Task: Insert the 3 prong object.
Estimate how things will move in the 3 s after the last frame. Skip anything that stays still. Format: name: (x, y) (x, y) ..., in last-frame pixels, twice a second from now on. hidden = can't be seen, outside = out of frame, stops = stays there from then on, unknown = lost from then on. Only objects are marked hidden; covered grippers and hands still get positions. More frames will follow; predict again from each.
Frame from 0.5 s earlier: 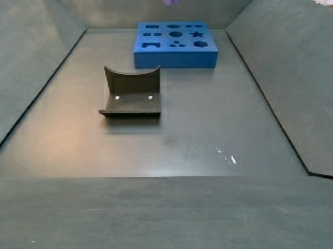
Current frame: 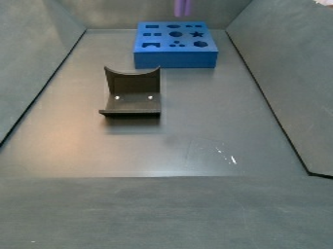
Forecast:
purple three-prong peg: (183, 6) (183, 11) (183, 15) (183, 19) (180, 20) (180, 21) (180, 24)

